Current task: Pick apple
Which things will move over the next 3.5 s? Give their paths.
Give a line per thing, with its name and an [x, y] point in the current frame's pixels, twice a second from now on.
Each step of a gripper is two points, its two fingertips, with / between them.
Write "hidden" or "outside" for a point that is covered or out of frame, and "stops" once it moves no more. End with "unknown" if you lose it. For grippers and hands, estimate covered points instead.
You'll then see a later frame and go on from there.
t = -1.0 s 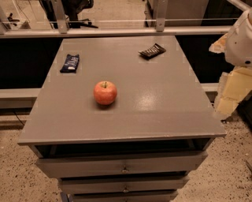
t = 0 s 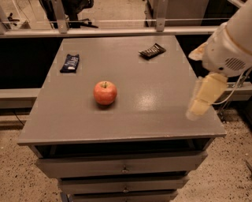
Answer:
red apple: [105, 93] [105, 93] [105, 93] [105, 93] [105, 93] [105, 92] [115, 79] [124, 68]
robot gripper: [191, 118]/[190, 56] [145, 115]/[153, 62] [120, 114]/[133, 66] [106, 114]/[121, 71] [92, 114]/[110, 75] [95, 104]/[103, 84] [106, 90]/[114, 71] [115, 79]/[123, 60]

